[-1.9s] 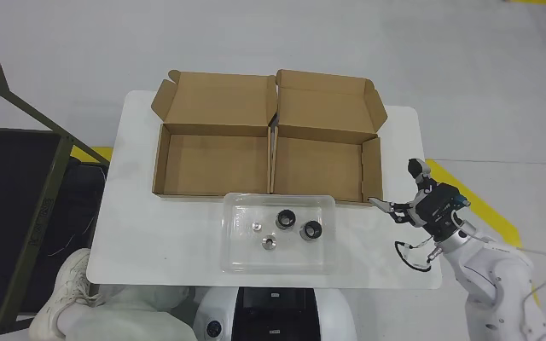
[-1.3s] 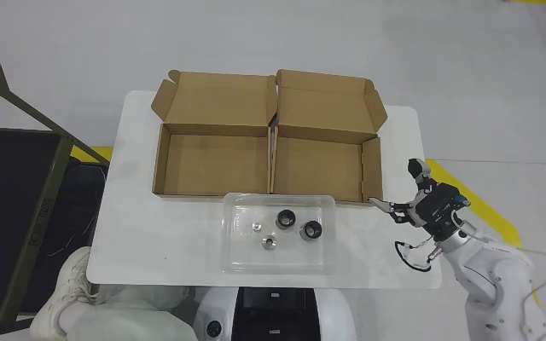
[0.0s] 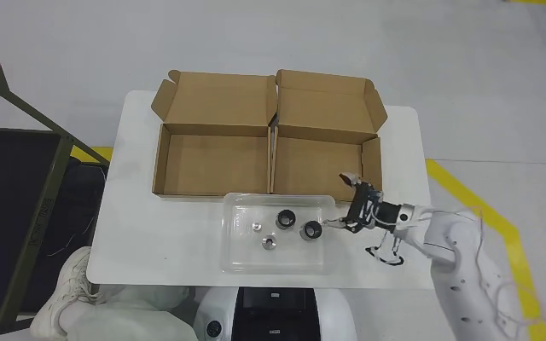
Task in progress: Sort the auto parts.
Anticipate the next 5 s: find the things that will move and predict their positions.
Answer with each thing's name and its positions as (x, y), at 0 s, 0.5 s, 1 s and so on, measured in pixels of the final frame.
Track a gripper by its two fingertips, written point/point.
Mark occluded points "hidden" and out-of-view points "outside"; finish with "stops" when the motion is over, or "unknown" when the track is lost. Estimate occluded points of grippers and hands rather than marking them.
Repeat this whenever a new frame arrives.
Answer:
dark metal cylinder: (311, 231) (311, 231) (311, 231) (311, 231) (312, 230) (311, 230) (308, 229) (305, 228) (295, 214) (290, 197) (291, 177)
robot's right gripper: (322, 226)/(343, 173) (305, 244)/(314, 189) (308, 252)/(311, 197) (311, 254)/(312, 204) (310, 250)/(311, 208) (309, 239)/(309, 217) (306, 238)/(305, 217) (302, 240)/(300, 218) (292, 230)/(292, 206) (283, 208)/(288, 181) (286, 190)/(297, 159)

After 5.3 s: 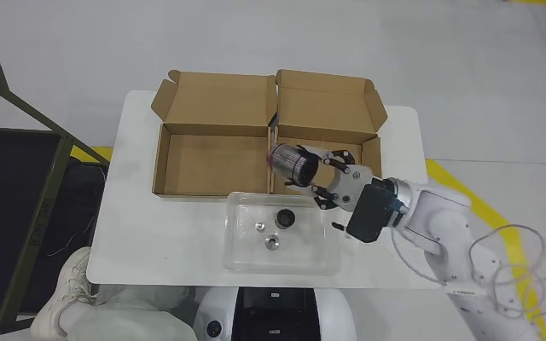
dark metal cylinder: (293, 165) (300, 154) (300, 149) (300, 143) (299, 148) (299, 153) (297, 156) (294, 158) stops
robot's right gripper: (286, 182)/(299, 148) (291, 173)/(308, 138) (292, 165)/(307, 133) (293, 154)/(305, 129) (293, 154)/(305, 136) (291, 157)/(302, 141) (286, 160)/(297, 146) (284, 165)/(293, 150) (278, 166)/(294, 141) (272, 179)/(289, 142) (277, 212)/(291, 165)

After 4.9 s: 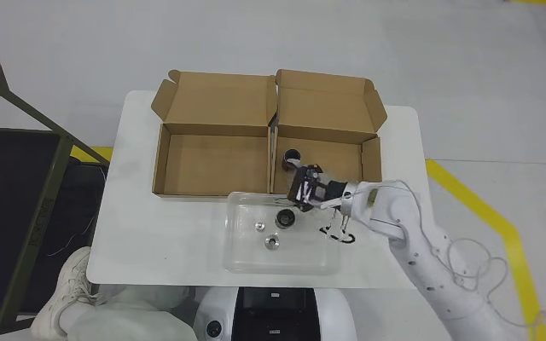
dark metal cylinder: (285, 219) (285, 219) (285, 219) (285, 219) (285, 219) (284, 220) (281, 220) (276, 212) (271, 194) (266, 177) (281, 160)
robot's right gripper: (276, 204)/(292, 159) (283, 239)/(289, 190) (282, 244)/(286, 200) (283, 241)/(284, 201) (284, 237)/(285, 199) (282, 236)/(282, 204) (278, 232)/(277, 211) (271, 230)/(270, 207) (260, 215)/(263, 189) (256, 197)/(262, 168) (277, 170)/(290, 137)

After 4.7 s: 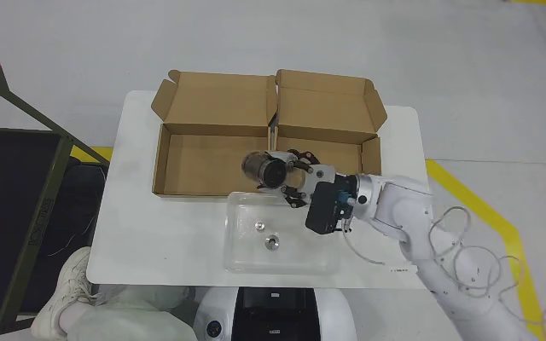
dark metal cylinder: (264, 170) (293, 153) (305, 145) (310, 141) (320, 135) (324, 140) (321, 149) (318, 152) (316, 156) stops
robot's right gripper: (258, 185)/(266, 155) (289, 164)/(305, 130) (297, 162)/(314, 129) (299, 153)/(312, 126) (313, 147)/(326, 126) (317, 146)/(328, 130) (313, 155)/(322, 141) (308, 159)/(317, 146) (307, 160)/(315, 147) (305, 164)/(317, 143) (303, 163)/(315, 136)

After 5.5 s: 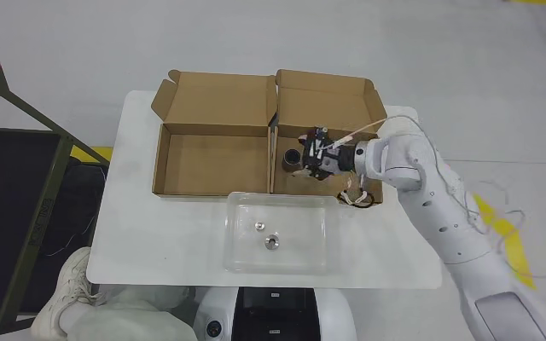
large silver flanged part: (271, 242) (271, 242) (271, 242) (271, 242) (271, 242) (271, 242) (271, 242) (270, 239) (266, 230) (262, 222) (259, 208)
robot's right gripper: (293, 177)/(302, 139) (275, 220)/(274, 176) (276, 243)/(271, 199) (281, 252)/(275, 210) (280, 256)/(272, 218) (277, 259)/(269, 226) (273, 254)/(267, 231) (269, 250)/(266, 238) (265, 245)/(262, 232) (261, 232)/(260, 217) (260, 217)/(259, 200)

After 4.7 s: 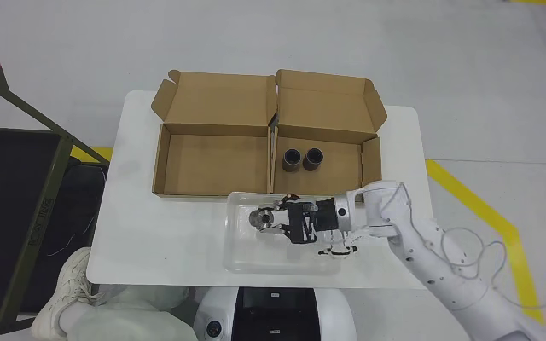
large silver flanged part: (260, 218) (259, 200) (264, 177) (281, 158) (285, 152) (267, 148) (246, 154) (237, 158) (238, 162) (238, 165) (239, 168)
robot's right gripper: (260, 227)/(259, 211) (259, 212)/(258, 195) (263, 190)/(265, 169) (282, 171)/(286, 148) (286, 164)/(290, 142) (265, 157)/(268, 139) (240, 163)/(243, 149) (234, 161)/(236, 149) (232, 165)/(235, 154) (230, 170)/(233, 160) (230, 172)/(234, 159)

